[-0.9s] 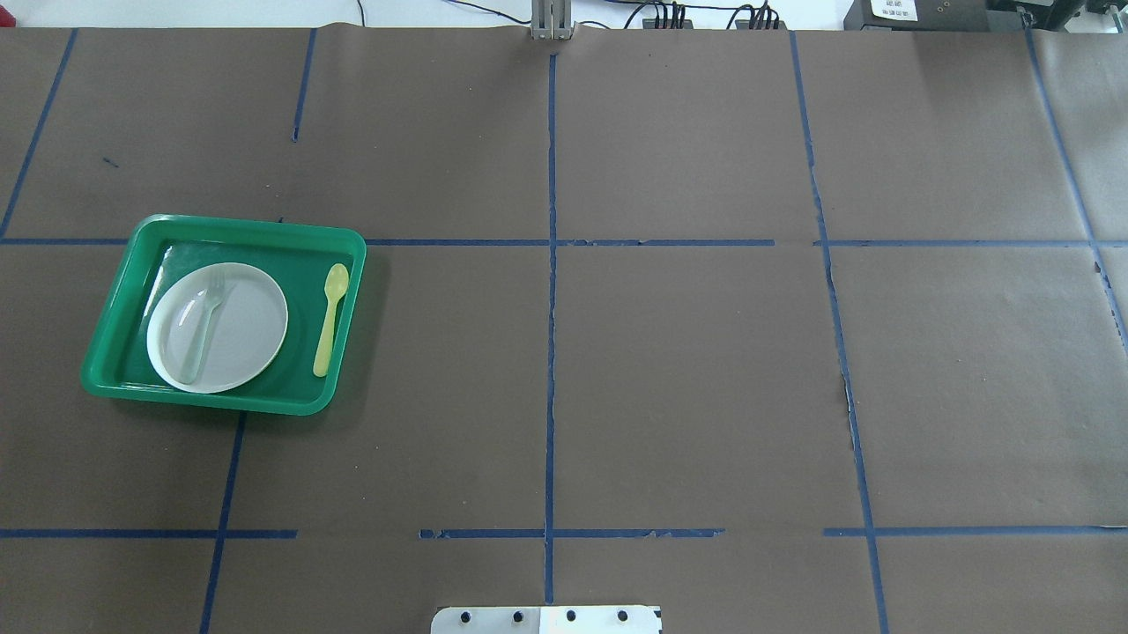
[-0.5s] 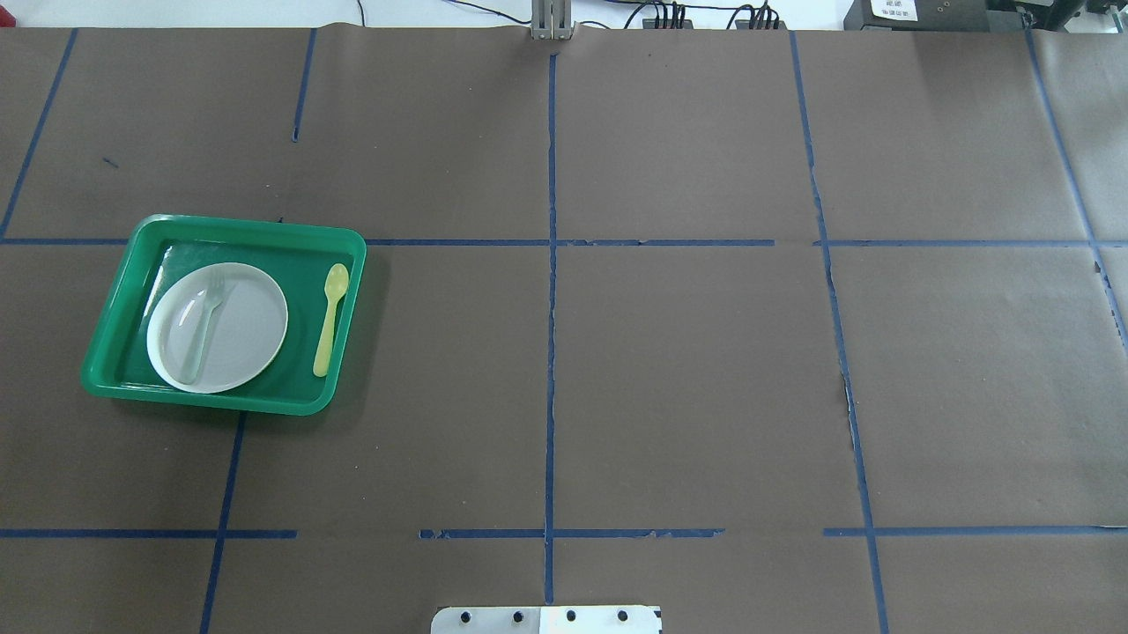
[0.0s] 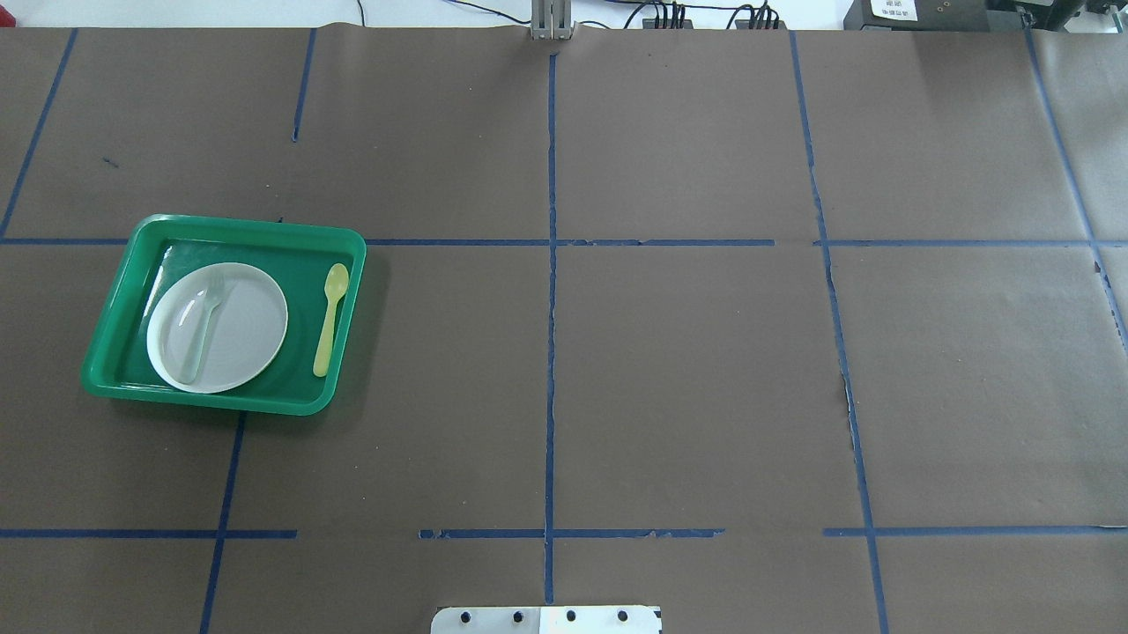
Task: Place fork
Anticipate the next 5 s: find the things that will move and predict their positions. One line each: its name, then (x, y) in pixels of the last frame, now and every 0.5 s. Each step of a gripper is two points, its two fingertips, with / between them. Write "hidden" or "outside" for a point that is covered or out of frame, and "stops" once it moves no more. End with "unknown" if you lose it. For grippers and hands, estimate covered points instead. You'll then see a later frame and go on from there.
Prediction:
pale translucent plastic fork: (204, 328) (204, 328) (204, 328) (204, 328) (204, 328) (204, 327) (204, 327) (204, 326) (178, 315) (150, 304) (130, 296)
robot's left gripper: outside outside/(53, 232) (118, 276)/(181, 285) (169, 310)/(224, 317) (179, 322)/(224, 328) (181, 331)/(223, 336) (191, 334)/(214, 337) (200, 334)/(211, 336) (157, 294)/(169, 294) (130, 294)/(142, 295) (120, 303)/(138, 304)

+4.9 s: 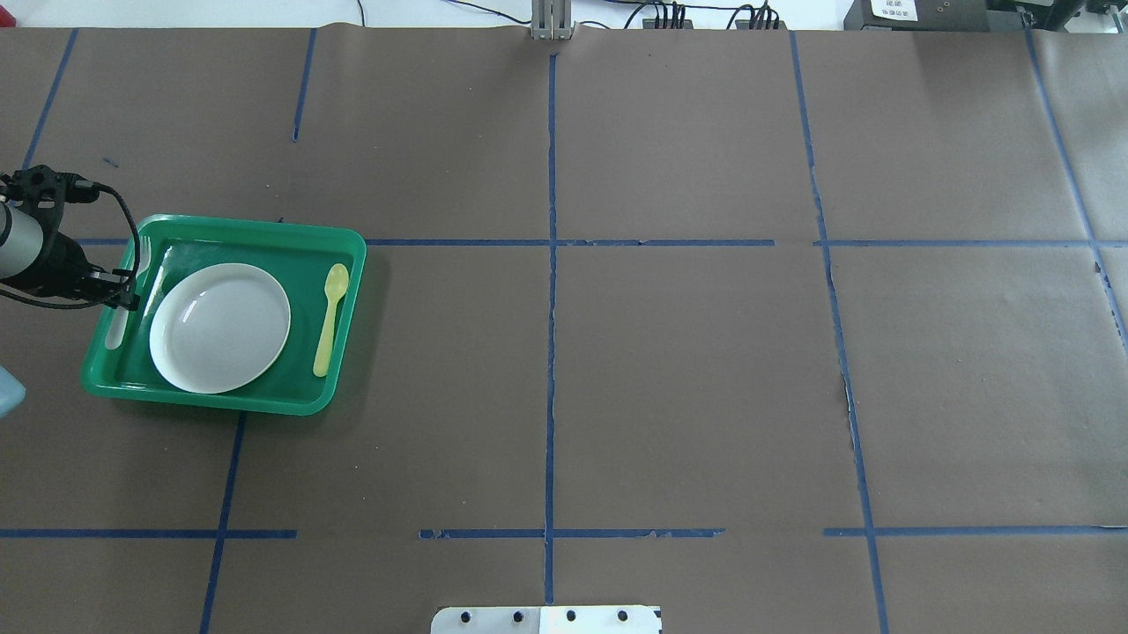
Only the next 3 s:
robot's left gripper: (123, 303)/(135, 304) (99, 298)/(154, 302) (31, 259)/(99, 264) outside outside outside outside

